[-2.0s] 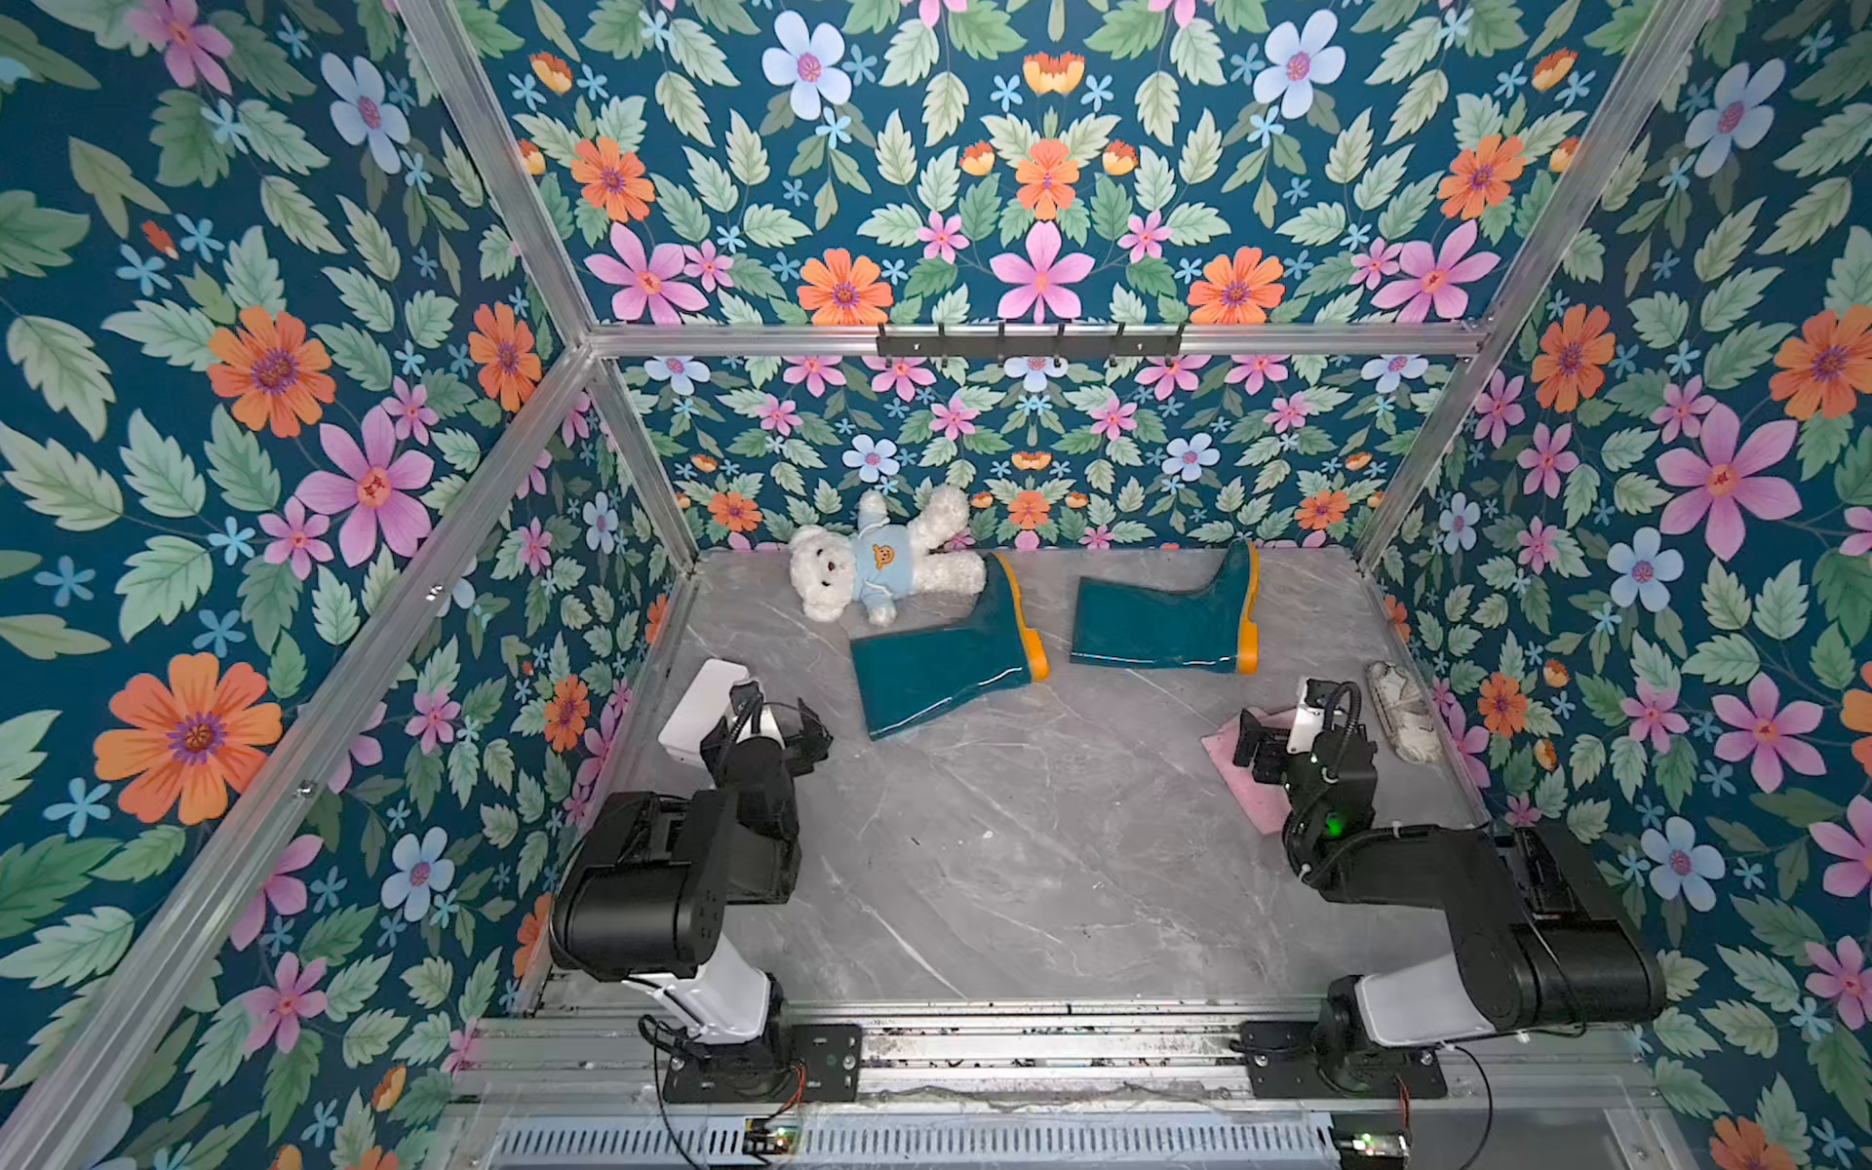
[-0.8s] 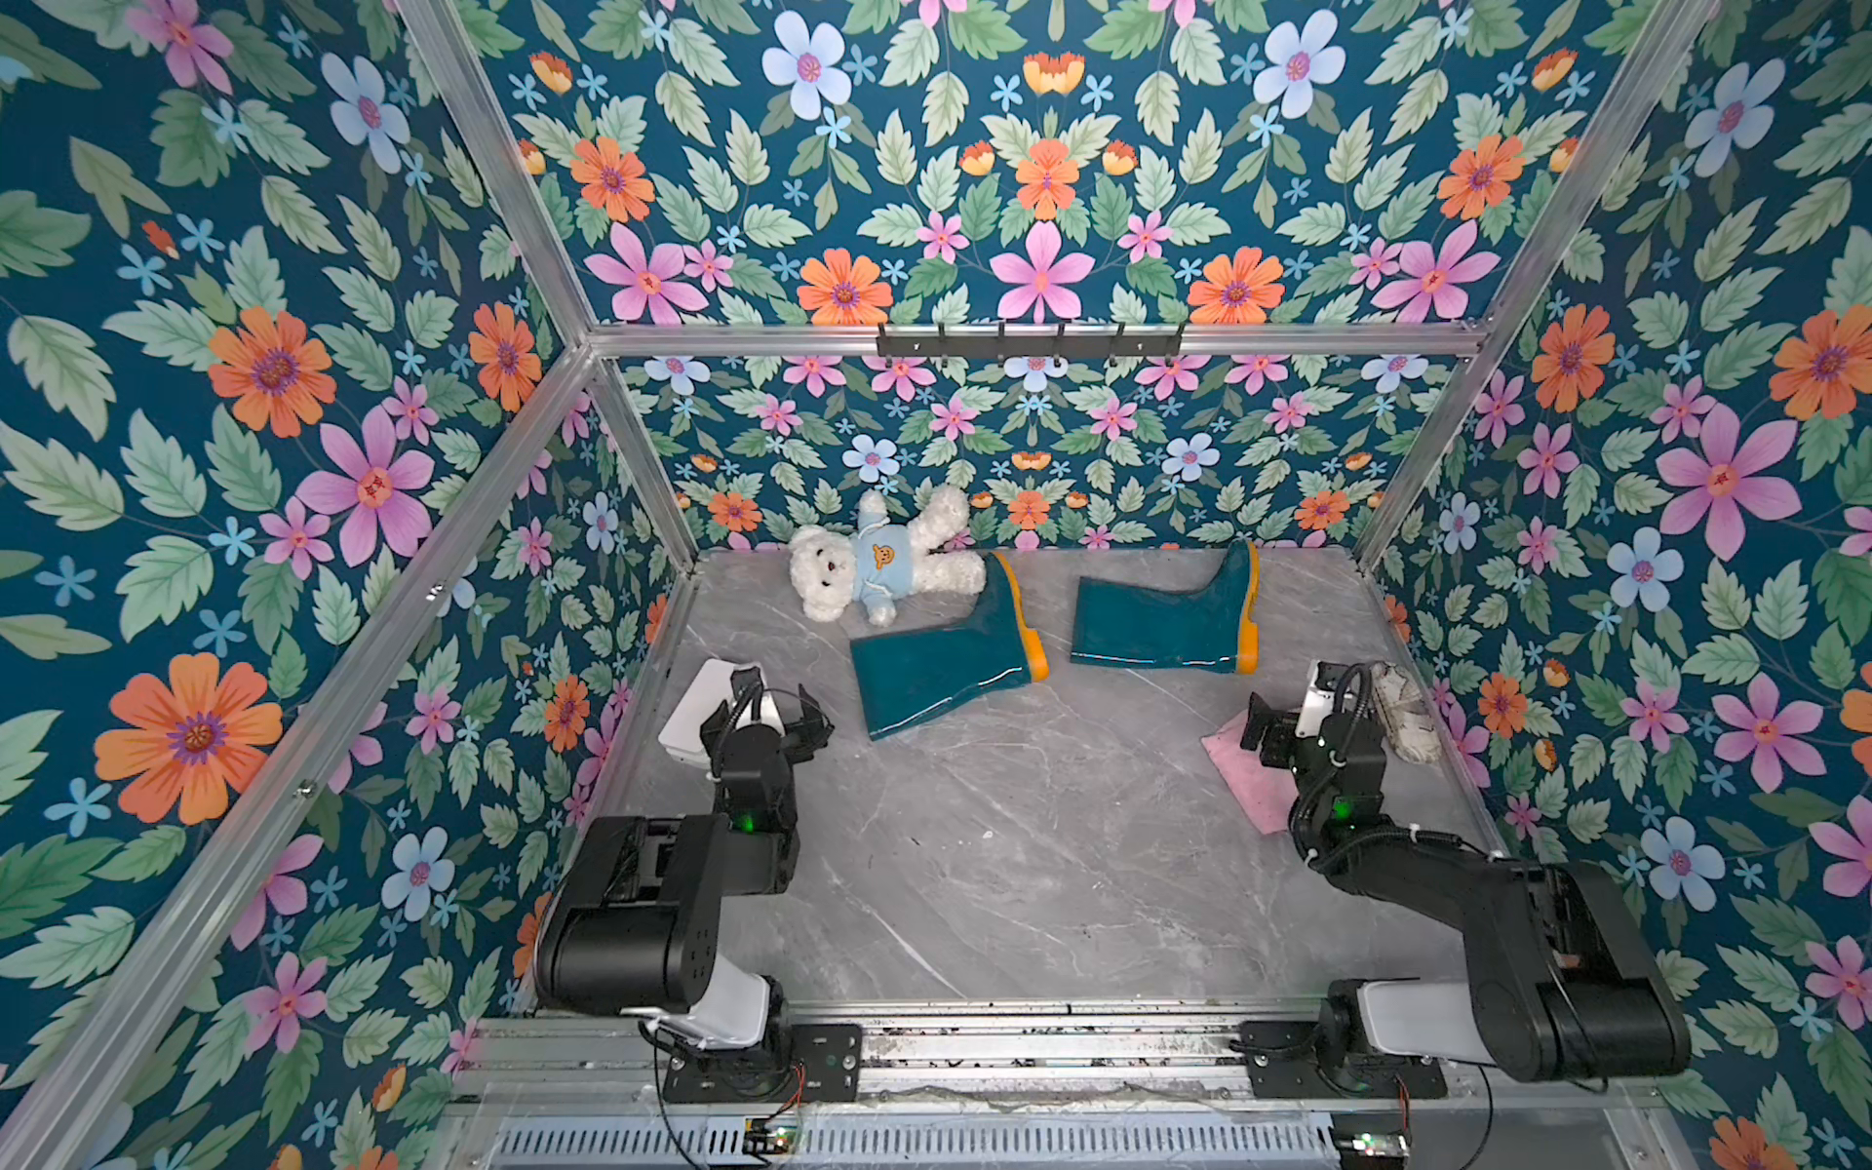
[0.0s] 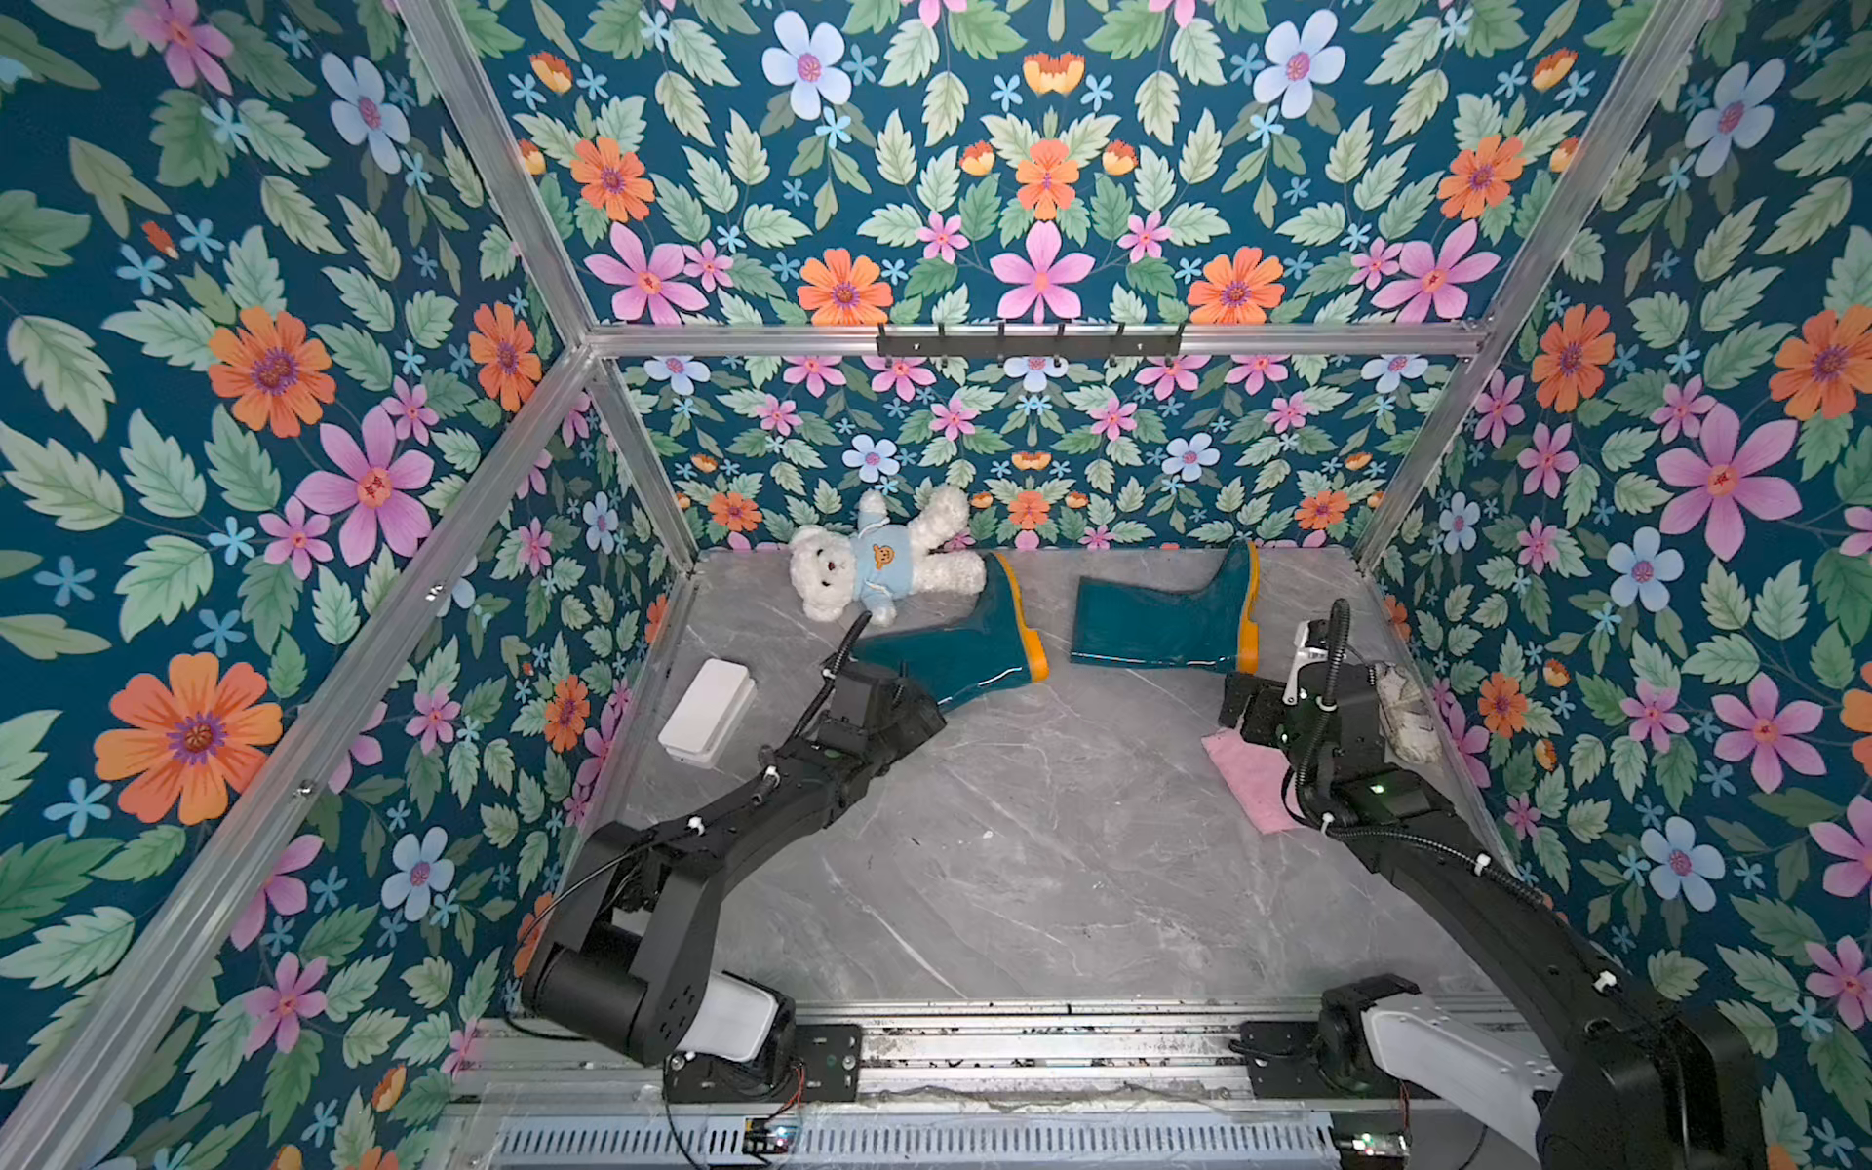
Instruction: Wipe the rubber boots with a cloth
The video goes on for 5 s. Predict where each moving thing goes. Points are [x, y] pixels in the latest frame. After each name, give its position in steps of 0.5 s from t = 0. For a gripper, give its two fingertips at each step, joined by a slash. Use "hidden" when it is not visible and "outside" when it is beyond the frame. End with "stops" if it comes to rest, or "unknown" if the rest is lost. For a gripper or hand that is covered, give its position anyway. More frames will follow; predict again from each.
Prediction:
teal rubber boot with orange sole: [956, 658] [956, 658] [956, 658] [958, 662] [968, 696] [971, 738] [980, 752] [1006, 776] stops
robot's left gripper: [882, 739]/[931, 703] [882, 774]/[912, 735] [870, 749]/[892, 715] [891, 734]/[891, 733] [908, 796]/[909, 795] [883, 828]/[884, 828] [887, 825]/[888, 824] [913, 861]/[915, 860] [881, 832]/[926, 815] [851, 833]/[899, 814] [890, 805]/[916, 790]
robot's right gripper: [1229, 676]/[1303, 691] [1208, 693]/[1281, 704] [1205, 690]/[1278, 698] [1166, 682]/[1238, 683] [1110, 673]/[1181, 669] [996, 652]/[1055, 649] [1022, 684]/[1038, 684] [1073, 731]/[1095, 730] [1064, 711]/[1111, 710] [1166, 703]/[1236, 718] [1222, 736]/[1294, 760]

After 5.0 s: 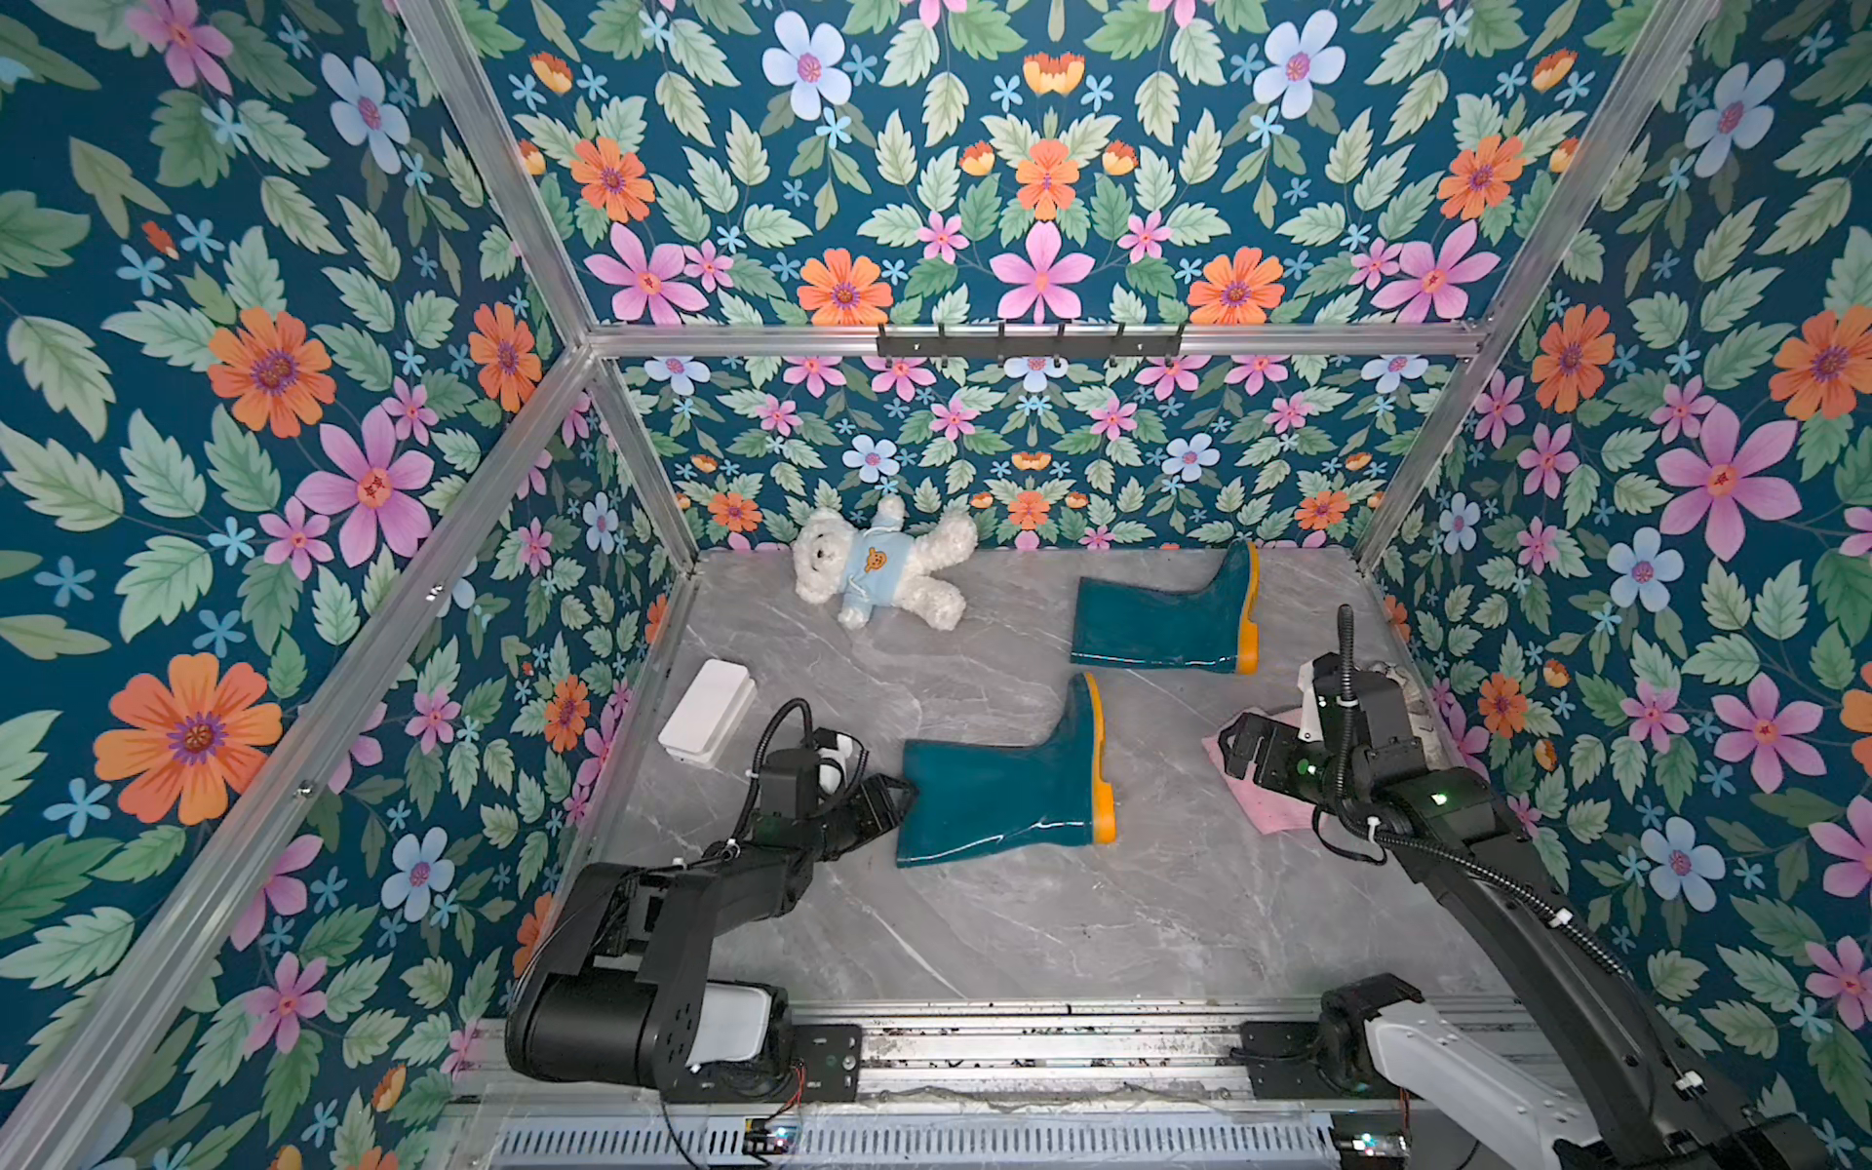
pink cloth: [1275, 769] [1275, 769] [1275, 769] [1275, 769] [1273, 774] [1205, 717] [1003, 714] [959, 752] [1056, 753] [1002, 765] [1004, 790]
robot's right gripper: [1222, 736]/[1294, 760] [1228, 748]/[1298, 777] [1248, 750]/[1319, 785] [1242, 735]/[1307, 770] [1257, 767]/[1268, 772] [1232, 719]/[1238, 721] [974, 704]/[978, 704] [940, 762]/[945, 761] [1083, 755]/[1088, 754] [960, 774]/[965, 772] [1041, 792]/[1046, 791]

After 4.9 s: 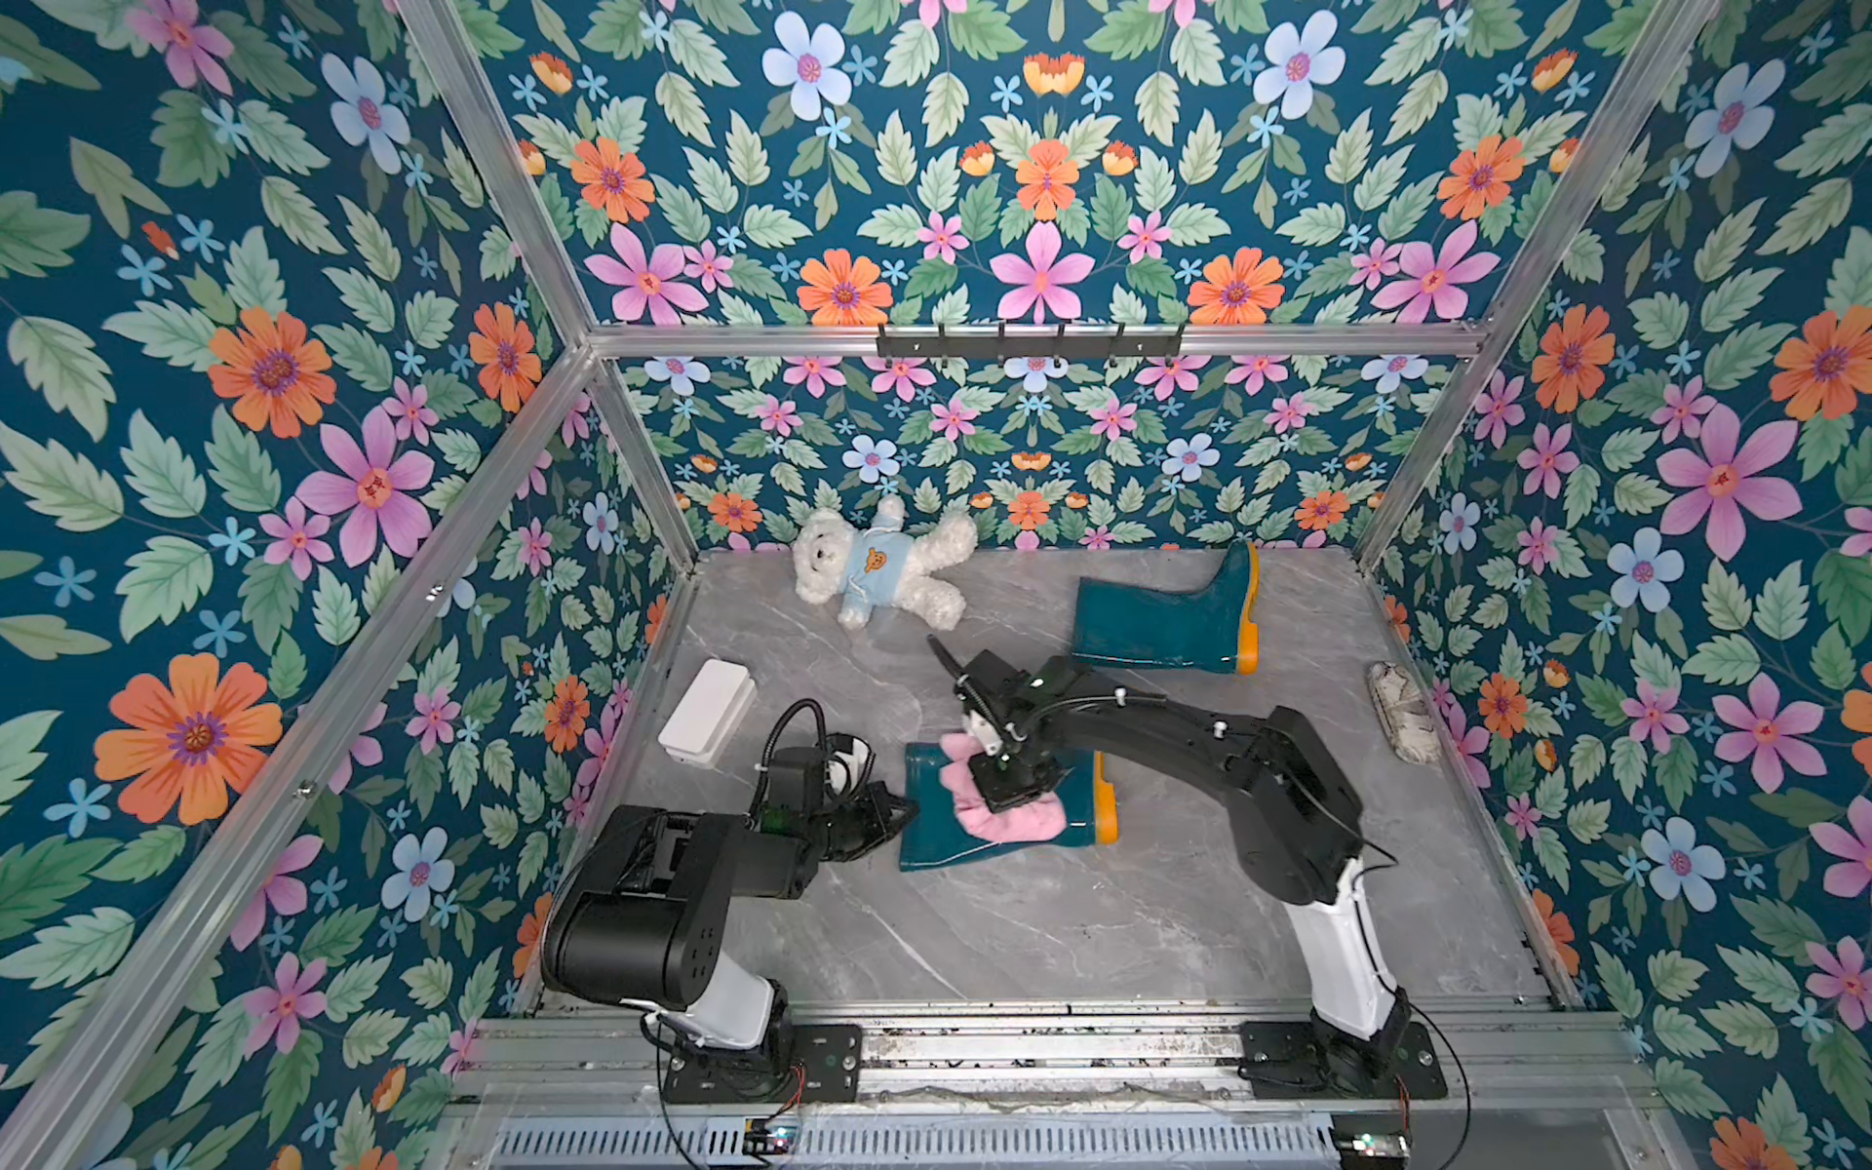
pink cloth: [997, 793] [1032, 780] [1008, 802] [989, 827] [976, 850] [1044, 848] [1078, 842] [1068, 815] [1076, 760] [1087, 708] [1135, 737]
robot's right gripper: [999, 802]/[1003, 801] [1071, 778]/[1076, 777] [960, 826]/[964, 824] [1123, 800]/[1128, 800] [960, 857]/[964, 855] [1014, 865]/[1018, 863] [1096, 856]/[1101, 854] [1046, 813]/[1051, 812] [1064, 750]/[1069, 749] [1072, 684]/[1076, 683] [1076, 691]/[1081, 690]

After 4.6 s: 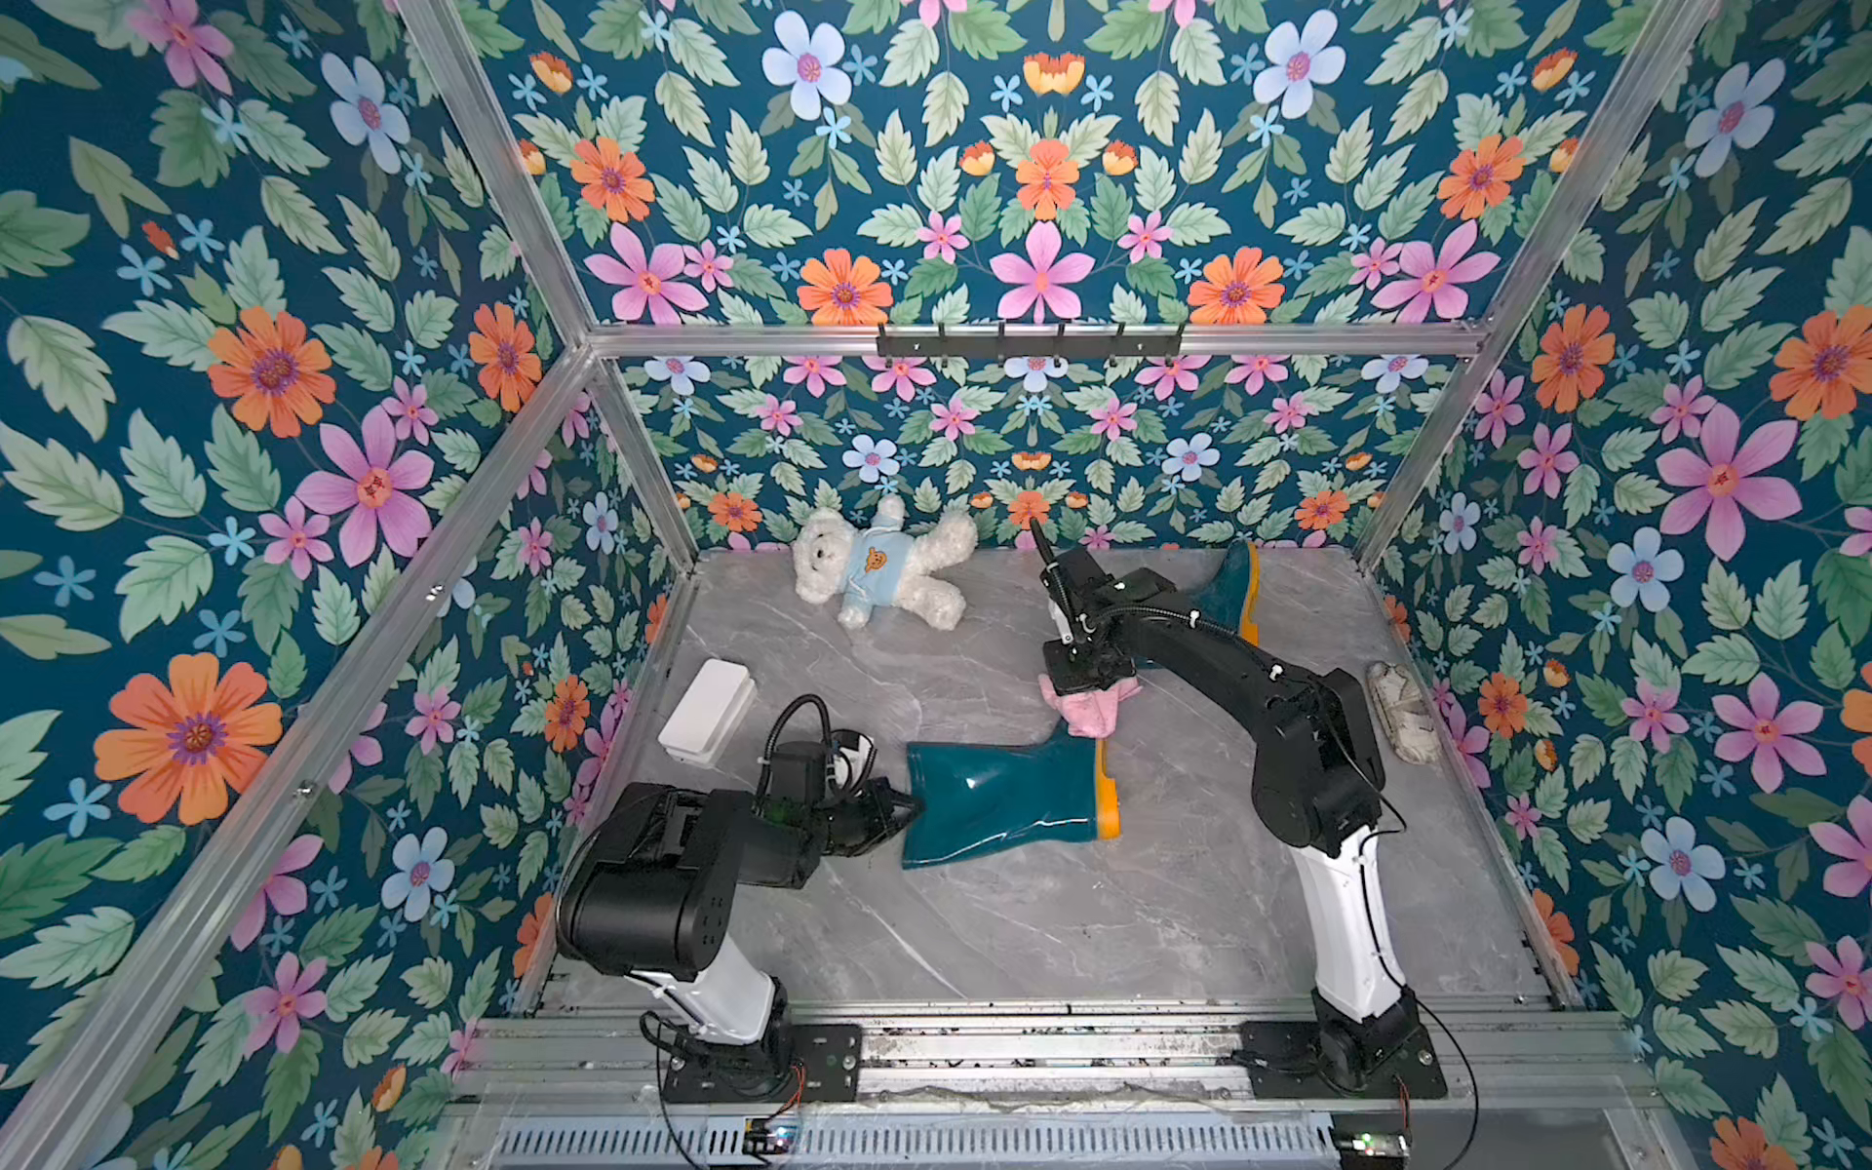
teal rubber boot with orange sole: [1018, 784] [1018, 785] [1015, 784] [968, 738] [889, 710] [966, 741] [1044, 772] stops
pink cloth: [1088, 696] [1152, 752] [1212, 805] [1232, 810] [1241, 807] [1246, 804] [1252, 801] [1254, 790] [1226, 774] [1128, 745] [994, 733]
robot's left gripper: [923, 805]/[923, 805] [923, 805]/[923, 805] [918, 794]/[918, 794] [890, 691]/[890, 691] [966, 675]/[966, 675] [1116, 754]/[1116, 754] [1129, 757]/[1156, 759] [958, 750]/[985, 748] [945, 761]/[967, 759] stops
robot's right gripper: [1071, 681]/[1076, 680] [1089, 710]/[1094, 709] [1208, 804]/[1213, 804] [1228, 808]/[1233, 810] [1237, 805]/[1242, 807] [1245, 803]/[1250, 805] [1250, 795]/[1254, 797] [1251, 783]/[1256, 785] [1237, 776]/[1242, 779] [1114, 736]/[1119, 737] [972, 733]/[976, 733]

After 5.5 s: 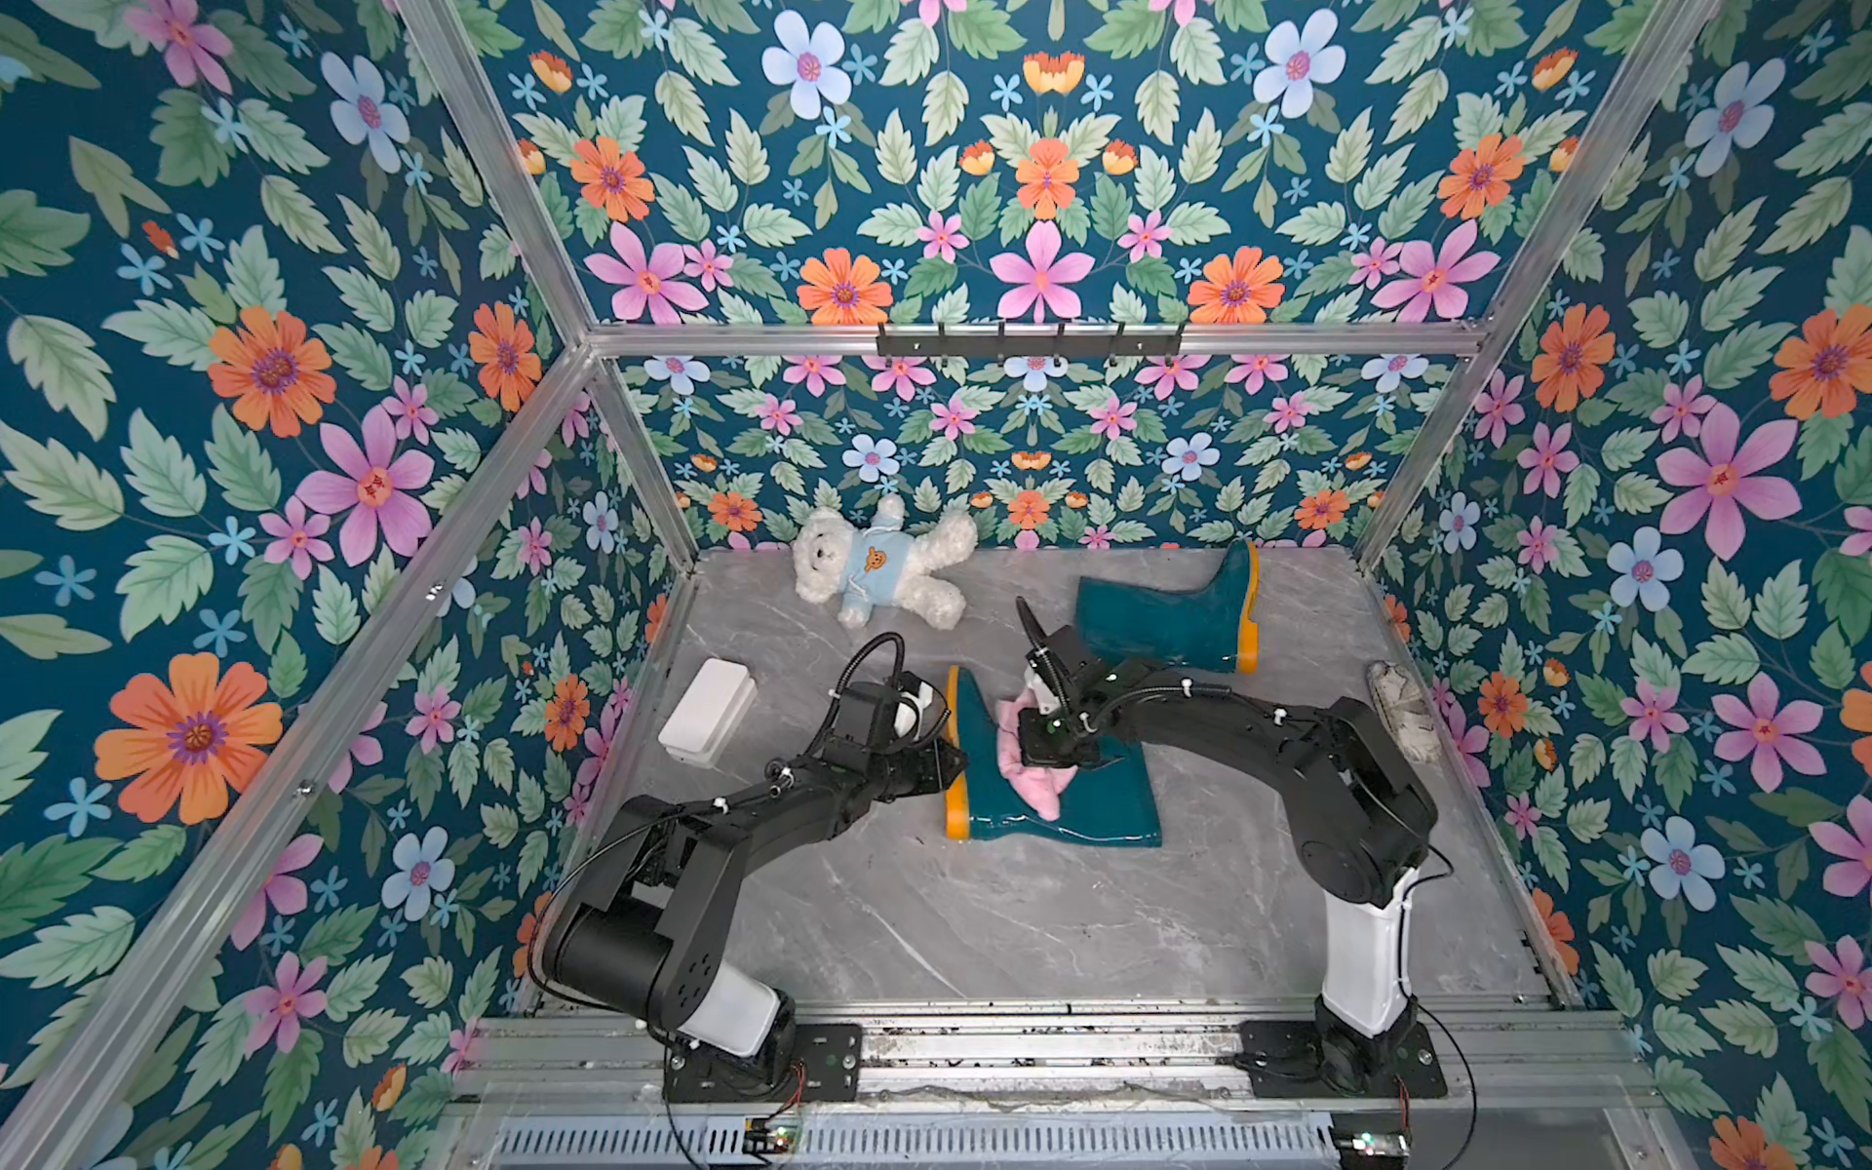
pink cloth: [1033, 755] [1114, 767] [1027, 759] [1066, 770] [1117, 783] [1025, 791] [1072, 796] [1099, 812] [1112, 835] [1147, 824] [1048, 827]
robot's right gripper: [1029, 758]/[1033, 758] [1143, 768]/[1148, 769] [986, 758]/[991, 757] [1079, 787]/[1084, 787] [1097, 770]/[1103, 770] [1005, 798]/[1010, 797] [1144, 816]/[1149, 817] [996, 815]/[1001, 813] [1082, 845]/[1086, 844] [1161, 829]/[1167, 829] [1008, 820]/[1013, 819]

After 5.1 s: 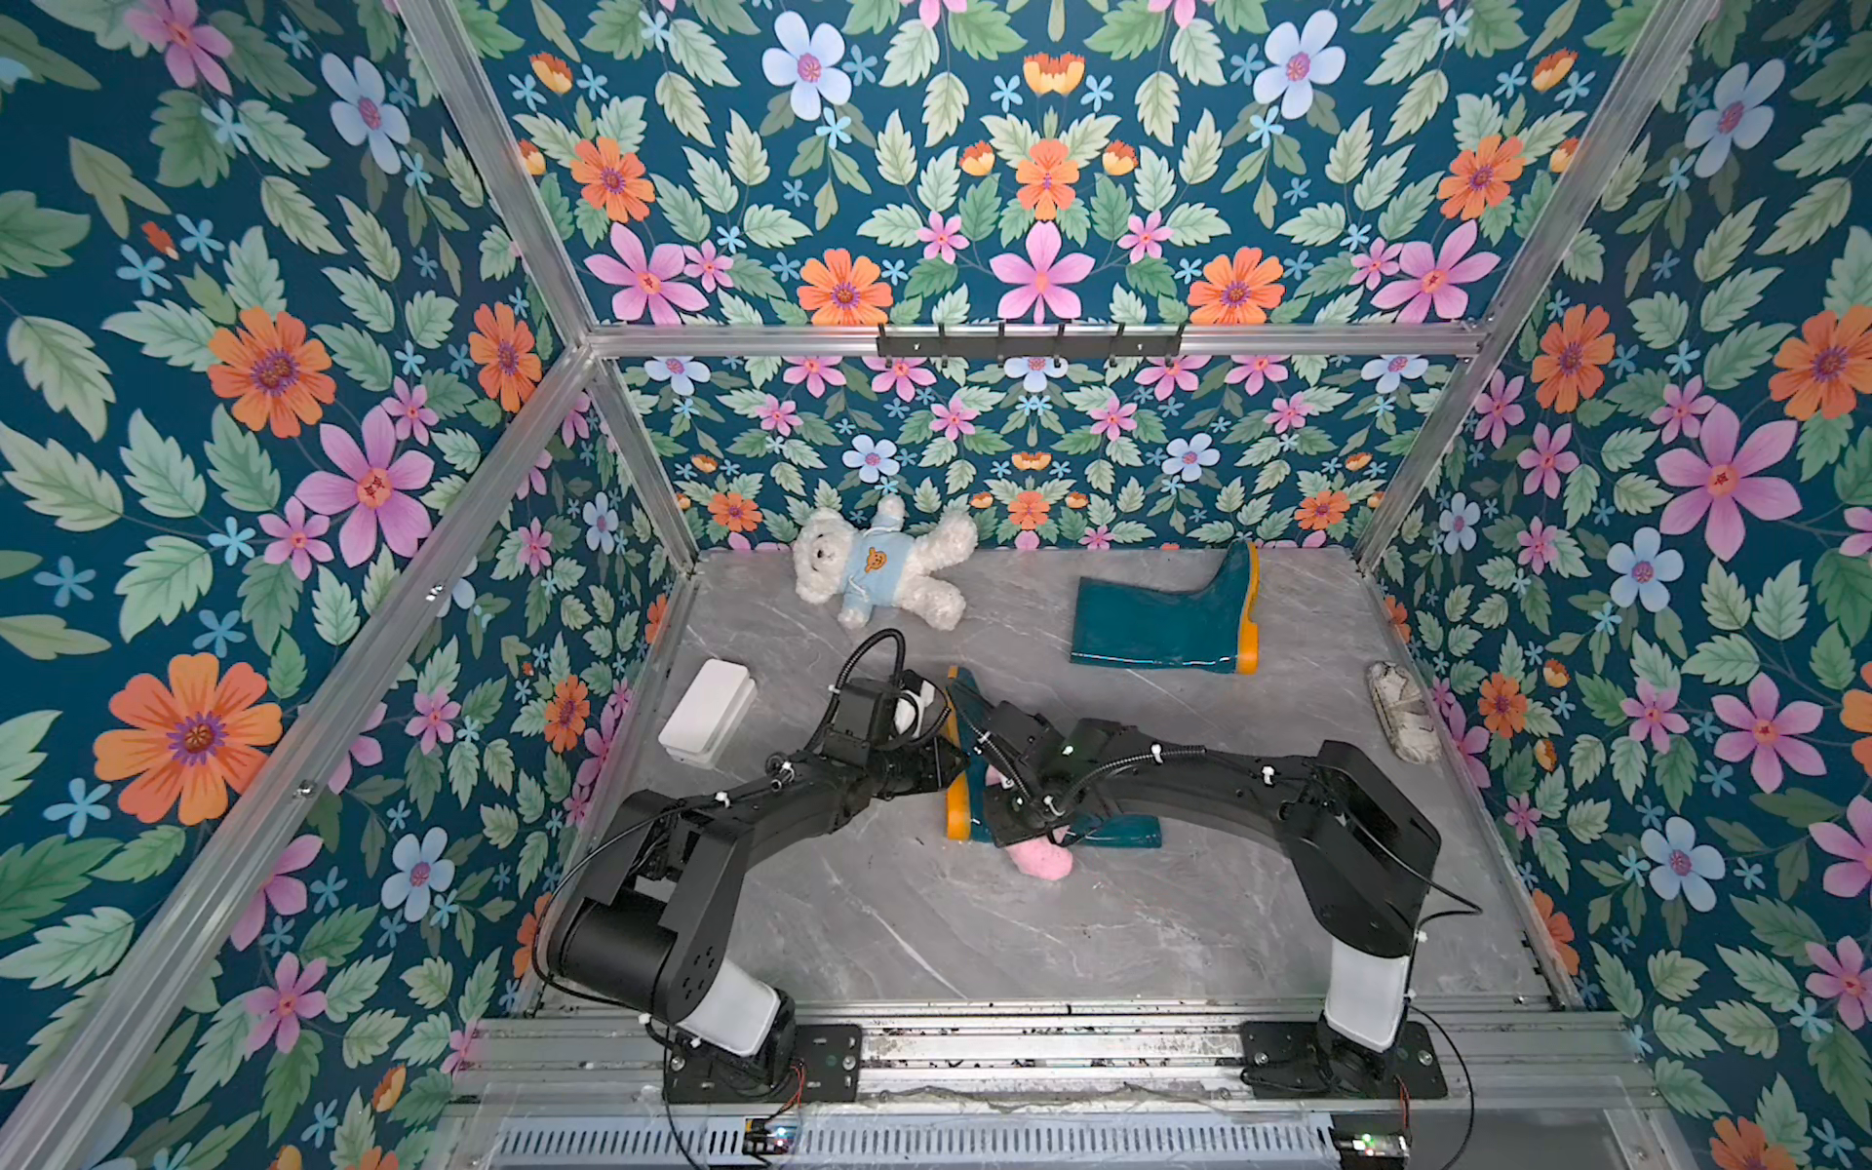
pink cloth: [1033, 828] [1014, 816] [1007, 766] [994, 700] [987, 641] [1008, 661] [1002, 691] [1068, 724] [1148, 731] [1005, 668] [997, 749]
robot's right gripper: [1001, 825]/[1006, 824] [977, 814]/[982, 813] [975, 749]/[980, 748] [970, 686]/[974, 686] [971, 609]/[975, 609] [995, 651]/[998, 652] [981, 686]/[985, 689] [1057, 719]/[1060, 721] [1168, 731]/[1173, 732] [988, 651]/[993, 651] [975, 747]/[979, 746]

